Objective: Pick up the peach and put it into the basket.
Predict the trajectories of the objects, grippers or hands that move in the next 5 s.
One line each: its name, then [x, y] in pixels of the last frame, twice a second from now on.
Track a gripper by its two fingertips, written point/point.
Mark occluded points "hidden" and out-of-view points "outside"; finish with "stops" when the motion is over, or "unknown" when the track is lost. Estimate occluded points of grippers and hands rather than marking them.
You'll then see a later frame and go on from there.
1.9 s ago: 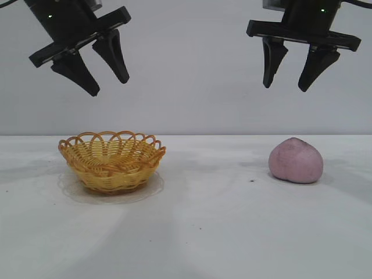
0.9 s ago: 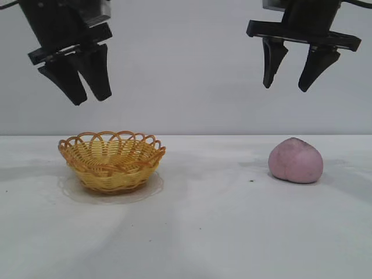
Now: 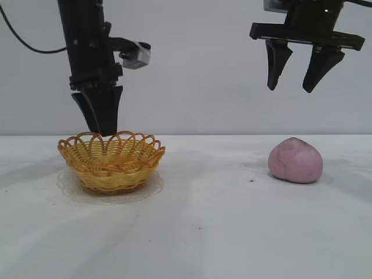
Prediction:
yellow wicker basket: [112, 162] [108, 162] [151, 143] [188, 131] [197, 139] [194, 154] [194, 158] stops
robot's left gripper: [103, 139]/[110, 140] [97, 156]/[98, 157] [111, 136]/[111, 136] [136, 120]/[136, 120] [142, 147]/[142, 147] [140, 159]/[146, 156] [124, 147]/[153, 139] [83, 107]/[109, 110] [27, 96]/[53, 100] outside outside
robot's right gripper: [275, 95]/[298, 98] [275, 95]/[298, 98] [276, 96]/[299, 98] [277, 95]/[299, 97] [277, 96]/[300, 97] [277, 96]/[300, 98] [277, 96]/[300, 98] [278, 97]/[301, 99] [279, 97]/[302, 99] [283, 98]/[306, 100] [286, 100]/[309, 100]

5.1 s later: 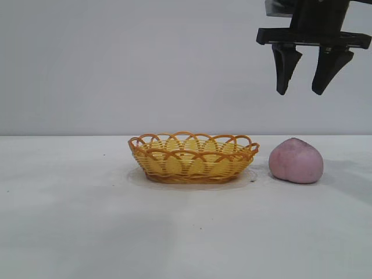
pink peach: [296, 162] [296, 162] [296, 162] [296, 162] [296, 162] [296, 162] [296, 162] [296, 162] [298, 161] [281, 103] [206, 110]
robot's right gripper: [286, 100]/[309, 100] [287, 100]/[310, 101] [288, 101]/[312, 102] [288, 101]/[312, 102] [289, 101]/[312, 102] [292, 102]/[316, 102] [309, 109]/[334, 108] [289, 122]/[315, 122] [302, 177]/[314, 176] [285, 111]/[285, 111] [209, 106]/[209, 106]

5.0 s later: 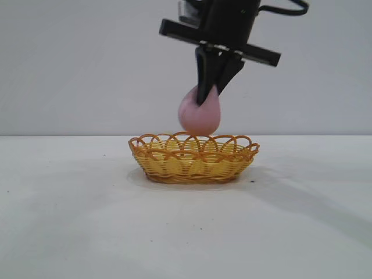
pink peach: [199, 110] [200, 135] [198, 148] [194, 150] stops
robot's right gripper: [204, 110]/[204, 110] [189, 133]/[207, 136] [194, 124]/[215, 127] [248, 81]/[266, 82] [334, 62]/[354, 62] outside outside stops

